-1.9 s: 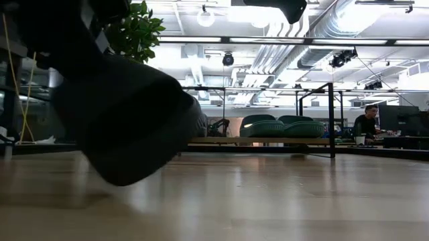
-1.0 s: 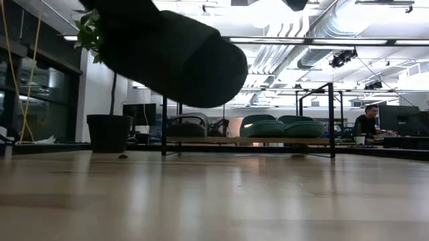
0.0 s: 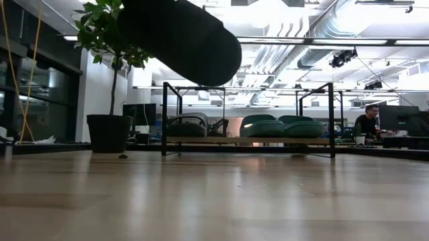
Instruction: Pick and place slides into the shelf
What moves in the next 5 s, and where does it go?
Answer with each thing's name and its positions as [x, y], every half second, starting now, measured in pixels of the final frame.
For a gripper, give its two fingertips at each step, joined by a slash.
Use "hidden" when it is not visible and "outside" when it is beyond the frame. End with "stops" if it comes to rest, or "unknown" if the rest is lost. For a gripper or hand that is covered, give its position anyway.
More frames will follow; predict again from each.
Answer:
black slide sandal: [180, 39] [190, 30] [186, 31] [190, 33] [190, 31] [191, 30] [191, 28] [190, 30] [193, 35] [202, 31] [216, 35]
robot's left gripper: [180, 8]/[180, 7] outside outside outside outside outside outside outside [178, 12]/[178, 10] [166, 32]/[165, 31] [157, 14]/[157, 15]
robot's right gripper: outside [240, 17]/[238, 3] [234, 9]/outside outside [234, 11]/outside [220, 18]/[220, 3] [219, 15]/[220, 6] [218, 7]/[218, 7] [219, 6]/[219, 6] [225, 11]/[225, 11] [236, 19]/[236, 19]

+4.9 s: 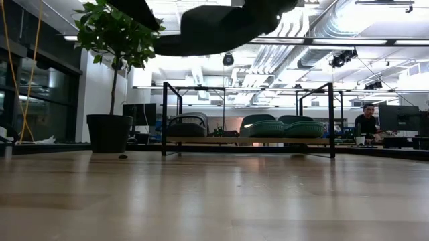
black slide sandal: [213, 32] [229, 49] [241, 70] [238, 81] [235, 93] [232, 102] [229, 106] [226, 110] [225, 117] [224, 123] [222, 125]
robot's left gripper: [158, 22]/[158, 22] outside outside stops
robot's right gripper: [233, 19]/[233, 18] [250, 38]/[250, 38] [257, 61]/[257, 61] [256, 76]/[256, 76] [250, 91]/[250, 91] [248, 100]/[248, 100] [246, 102]/[246, 102] [241, 108]/[241, 108] [238, 112]/[238, 112] [239, 121]/[239, 121] [236, 122]/[237, 122]

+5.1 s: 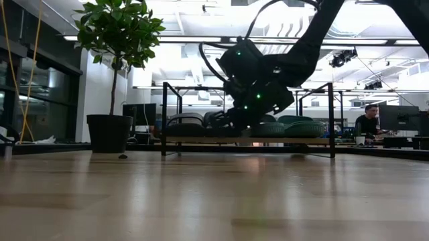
robot's right gripper: [235, 125]/[236, 124] [231, 125]/[239, 121] [229, 116]/[238, 110] [226, 120]/[237, 112] [228, 126]/[241, 118] [222, 118]/[235, 112] [211, 111]/[222, 106] [202, 81]/[209, 83] [208, 47]/[215, 56] [207, 43]/[213, 52] [202, 4]/[204, 27]

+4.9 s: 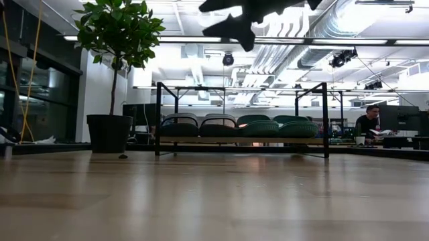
robot's left gripper: outside outside [138, 4]/[137, 3] [144, 1]/outside [142, 6]/[142, 5] [143, 9]/[143, 8] [143, 9]/[143, 8] [143, 8]/[143, 6] [142, 13]/[142, 12] [142, 27]/[141, 26] [146, 48]/[145, 47]
robot's right gripper: [201, 11]/[204, 32] outside outside outside outside outside outside outside/[338, 1] outside/[339, 2] outside/[338, 4] outside/[338, 5]

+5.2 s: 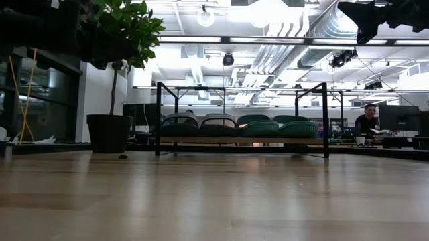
robot's left gripper: [141, 46]/[141, 45] [125, 44]/[124, 43] [121, 48]/[120, 47] [121, 48]/[120, 47] [120, 47]/[119, 47] [120, 48]/[119, 47] [120, 49]/[119, 48] [114, 50]/[112, 49] [109, 63]/[108, 63] [108, 69]/[107, 69] [108, 70]/[106, 70]
robot's right gripper: outside/[338, 5] outside/[338, 5] outside/[340, 2] [352, 5]/[338, 22] [356, 7]/[340, 23] [355, 10]/[339, 26] [355, 10]/[339, 27] [354, 21]/[338, 36] [357, 42]/[340, 54] [358, 47]/[340, 58] [358, 48]/[341, 58]

